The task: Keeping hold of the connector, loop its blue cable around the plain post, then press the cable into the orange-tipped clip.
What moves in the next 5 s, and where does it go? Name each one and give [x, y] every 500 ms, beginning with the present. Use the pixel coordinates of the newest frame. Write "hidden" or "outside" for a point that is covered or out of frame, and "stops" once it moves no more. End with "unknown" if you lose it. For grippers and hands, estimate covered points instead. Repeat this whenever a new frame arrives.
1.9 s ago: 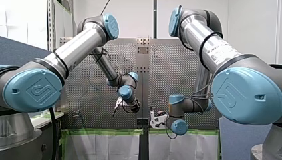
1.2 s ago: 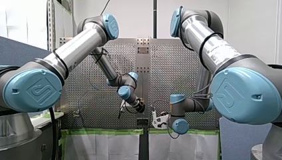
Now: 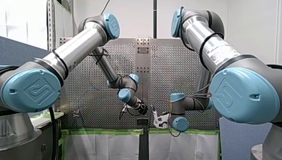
robot's right gripper: [166, 116] [166, 117] [167, 117] [168, 116] [172, 114] [174, 116] [174, 118] [175, 116] [178, 116] [179, 116] [180, 115]

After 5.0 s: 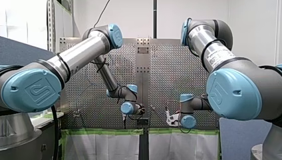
robot's right gripper: [180, 115] [180, 114] [181, 117] [182, 116] [182, 116] [182, 116] [182, 116] [181, 116] [176, 119] [168, 120] [166, 120]

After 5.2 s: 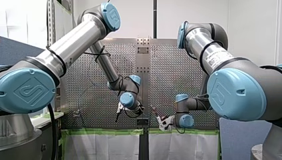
robot's left gripper: [141, 111] [144, 110] [143, 110] [143, 110] [141, 111] [138, 111] [140, 107] [138, 101] [136, 104] [133, 109] [133, 109]
robot's right gripper: [166, 120] [166, 120] [166, 120] [167, 120] [171, 121] [169, 120] [164, 122] [164, 125] [168, 128] [164, 126] [163, 126]

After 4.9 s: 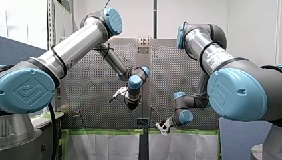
robot's left gripper: [133, 109] [133, 112] [134, 109] [131, 113] [134, 111] [133, 115] [133, 125] [134, 128] [134, 133] [133, 134] [134, 132]

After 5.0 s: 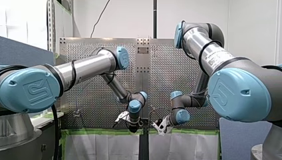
thin blue cable with connector: [124, 102] [125, 100] [126, 99] [127, 99] [128, 98] [128, 98] stops
robot's left gripper: [134, 132] [134, 123] [135, 114] [135, 117] [135, 122] [141, 114] [141, 111] [142, 115] [143, 113] [144, 111] [143, 110]
robot's right gripper: [160, 124] [163, 123] [165, 121] [166, 115] [168, 111] [166, 111] [167, 110] [171, 109] [172, 108] [173, 108] [175, 108]

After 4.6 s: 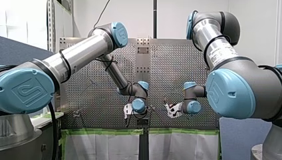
robot's left gripper: [144, 111] [143, 109] [141, 108] [140, 105] [140, 104] [138, 103] [140, 104] [138, 107] [145, 108] [150, 109] [150, 109]
robot's right gripper: [174, 108] [175, 108] [176, 106] [175, 104] stops

